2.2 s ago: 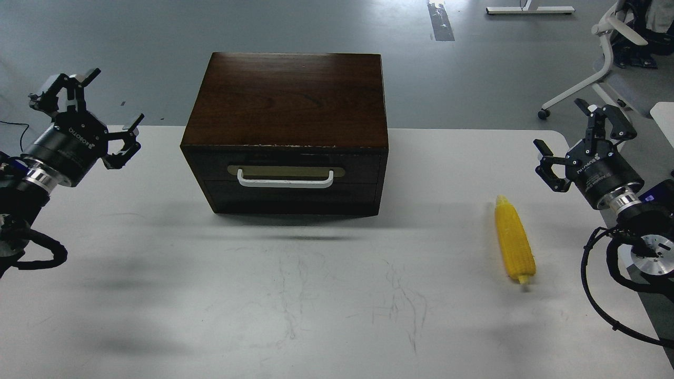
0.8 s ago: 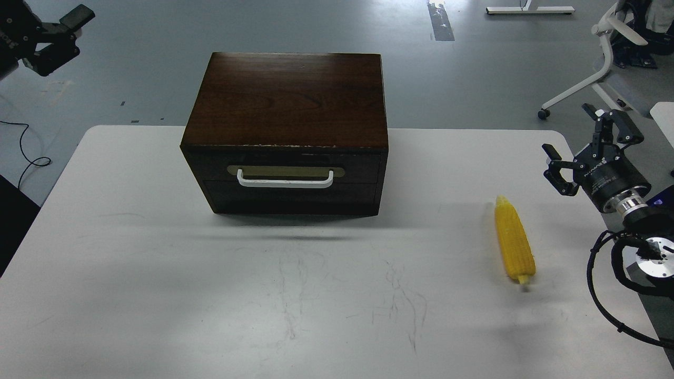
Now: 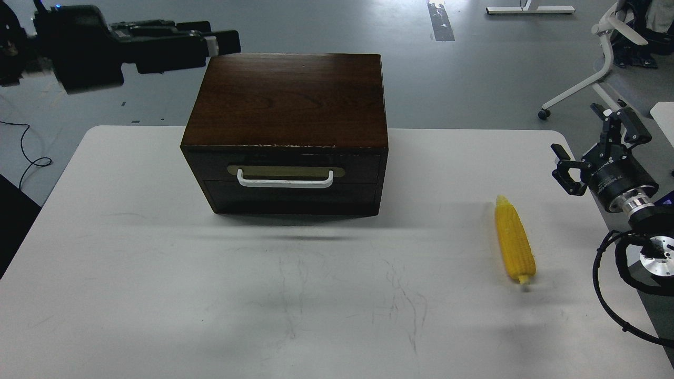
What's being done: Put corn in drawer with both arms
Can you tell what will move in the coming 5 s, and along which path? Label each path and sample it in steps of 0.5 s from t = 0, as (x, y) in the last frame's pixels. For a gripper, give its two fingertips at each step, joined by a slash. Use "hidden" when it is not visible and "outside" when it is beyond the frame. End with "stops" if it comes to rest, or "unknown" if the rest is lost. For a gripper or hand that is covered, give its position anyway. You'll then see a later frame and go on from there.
robot's left gripper: (235, 31)/(211, 26) (308, 170)/(291, 120) (296, 222)/(295, 171) (284, 213)/(281, 165) (275, 217)/(272, 171) (279, 217)/(276, 171) (281, 220)/(278, 174) (283, 223)/(281, 177) (282, 227)/(280, 181) (291, 239)/(292, 192) (299, 259)/(303, 210)

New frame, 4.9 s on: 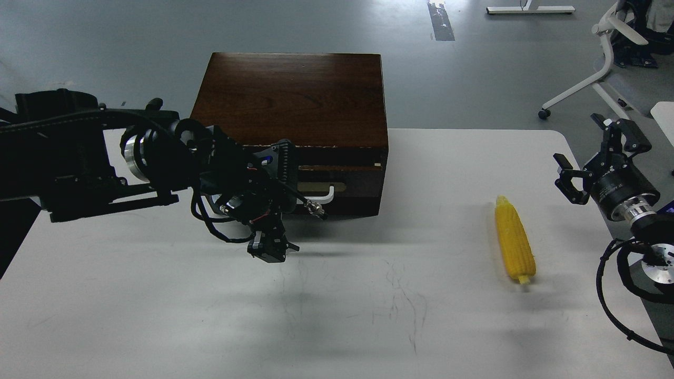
wooden drawer with white handle: (283, 164) (282, 181) (281, 191) (281, 198) stops
robot's left gripper: (297, 255)/(301, 206) (295, 268)/(300, 218) (288, 286)/(296, 233) (290, 298)/(299, 244) (294, 293)/(304, 239) (338, 234)/(335, 173) outside/(278, 24) (162, 22)/(189, 77) (129, 34)/(165, 81) (126, 30)/(164, 78) (120, 16)/(161, 65)
robot's right gripper: (596, 117)/(559, 153) (596, 117)/(559, 153) (596, 117)/(559, 153) (596, 117)/(560, 153) (596, 117)/(560, 153) (596, 118)/(560, 154) (594, 119)/(558, 155) (597, 119)/(560, 155) (571, 113)/(555, 153) (561, 197)/(594, 198) (526, 227)/(558, 222)

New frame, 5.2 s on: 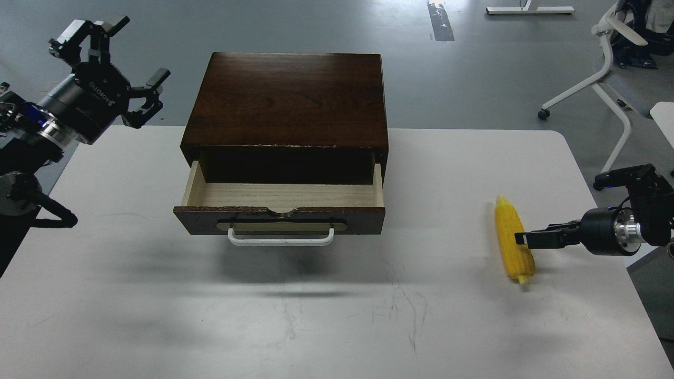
yellow corn cob: (515, 240) (519, 238) (514, 176) (388, 133) (297, 125) (290, 158) (300, 173) (305, 175) (307, 176) (309, 181) (314, 188)
robot's left gripper: (118, 14)/(159, 63) (110, 5)/(155, 55) (106, 1)/(152, 51) outside/(143, 45) outside/(137, 43) outside/(131, 41) outside/(127, 39) stops
robot's right gripper: (520, 239)/(549, 233) (519, 245)/(519, 245) (516, 187)/(516, 187) (407, 76)/(407, 76) (309, 146)/(309, 146) (316, 158)/(316, 158) (324, 179)/(323, 174) (329, 186)/(329, 171) (329, 191)/(328, 168) stops

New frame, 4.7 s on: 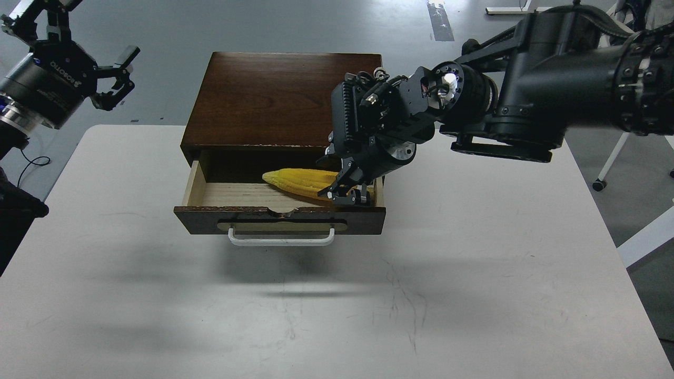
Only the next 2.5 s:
robot's left gripper: outside/(127, 39) outside/(127, 39) outside/(130, 41) (102, 18)/(147, 66) (118, 36)/(160, 82) (117, 40)/(159, 85)
robot's right gripper: (329, 194)/(328, 166) (317, 186)/(317, 155) (236, 72)/(274, 39) outside (573, 74)/(540, 114) (568, 88)/(533, 126)

